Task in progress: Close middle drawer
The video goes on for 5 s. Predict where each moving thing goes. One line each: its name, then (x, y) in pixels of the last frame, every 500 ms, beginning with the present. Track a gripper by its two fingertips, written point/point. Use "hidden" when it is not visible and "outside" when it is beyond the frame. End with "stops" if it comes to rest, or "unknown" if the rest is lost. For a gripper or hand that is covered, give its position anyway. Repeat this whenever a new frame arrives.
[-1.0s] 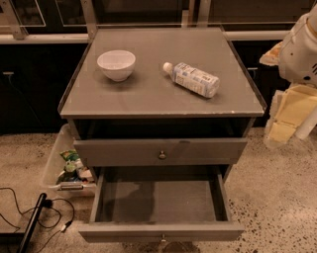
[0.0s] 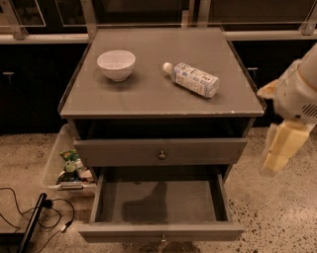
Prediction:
robot gripper: (269, 173)/(263, 166) (262, 182)/(257, 174) (255, 190)/(251, 182) (246, 200)/(244, 192) (235, 211)/(233, 204) (226, 219)/(224, 213) (222, 221)/(221, 215) (214, 233)/(212, 227) (207, 244)/(205, 238) (202, 250)/(201, 244) (203, 250)/(201, 244)

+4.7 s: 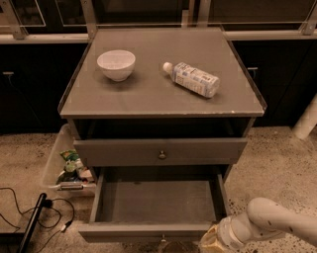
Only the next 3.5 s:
gray drawer with round knob: (161, 207) (161, 207) (161, 202) (161, 195) (161, 189) (161, 184) (161, 180) (161, 178)
robot gripper: (203, 250)/(201, 244) (203, 250)/(201, 244) (201, 245)/(199, 235) (198, 237)/(197, 221) (195, 229)/(194, 207) (193, 208)/(192, 200) (193, 200)/(192, 197) (194, 200)/(193, 196)

